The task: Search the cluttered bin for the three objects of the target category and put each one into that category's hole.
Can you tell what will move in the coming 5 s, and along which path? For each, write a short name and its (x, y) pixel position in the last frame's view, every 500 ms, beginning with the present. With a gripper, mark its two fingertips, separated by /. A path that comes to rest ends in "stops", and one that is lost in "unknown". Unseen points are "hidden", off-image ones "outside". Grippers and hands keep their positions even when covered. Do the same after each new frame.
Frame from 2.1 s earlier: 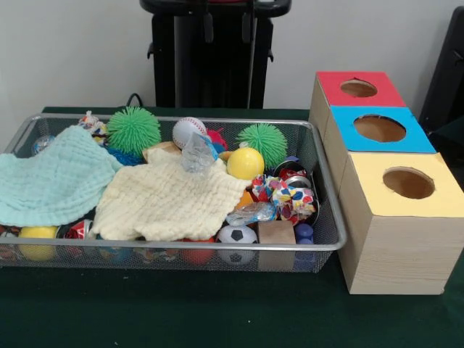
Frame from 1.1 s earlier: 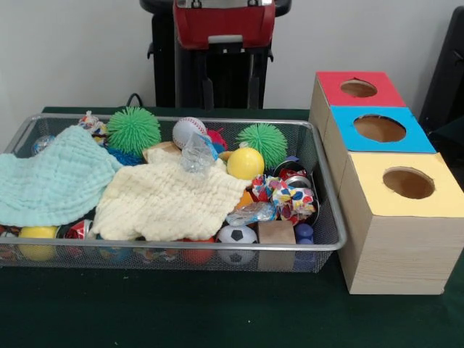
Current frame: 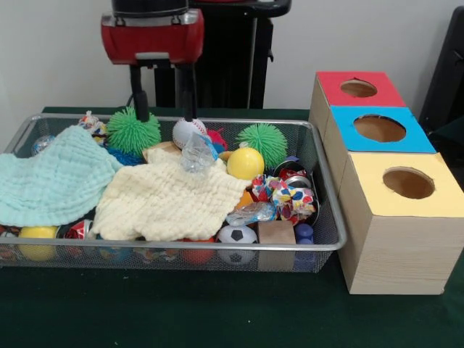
gripper: (179, 120)/(145, 121) (168, 89)/(136, 90) (222, 104)/(193, 106) (260, 132)/(233, 136) (258, 142)/(232, 145) (247, 129)/(220, 130) (229, 105)/(200, 105) (190, 98)/(160, 96) (195, 109)/(166, 108) (215, 134)/(190, 135) (216, 155)/(193, 156)

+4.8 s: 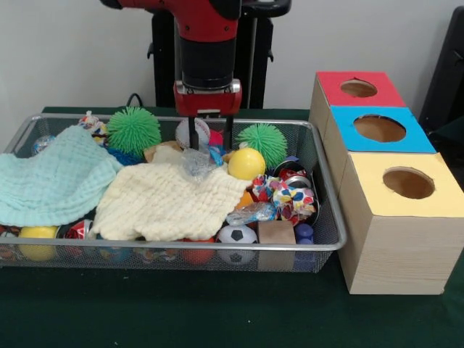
crushed clear bottle with blue label: (202, 162) (195, 160) (190, 162) (180, 167) (181, 181) (178, 189) (173, 192) (175, 185) (164, 152) (161, 98) (169, 83)
cream cloth: (170, 199) (170, 199) (169, 199) (167, 201) (167, 204) (164, 206) (161, 207) (161, 206) (163, 204) stops
yellow tennis ball: (246, 165) (261, 164) stops
white baseball: (193, 135) (192, 135) (186, 136) (183, 136) hidden hidden hidden hidden (181, 134) stops
flattened clear plastic bottle: (252, 214) (252, 214) (252, 214) (252, 214) (252, 214) (260, 216) stops
gripper: (220, 148)/(196, 149) (211, 163)/(188, 164) (205, 168)/(181, 169) (196, 173)/(172, 174) (200, 188)/(176, 189) (196, 198)/(171, 198) (191, 200)/(167, 201) (191, 199)/(168, 199) (186, 171)/(160, 169) (178, 110)/(149, 106) (191, 102)/(163, 98)

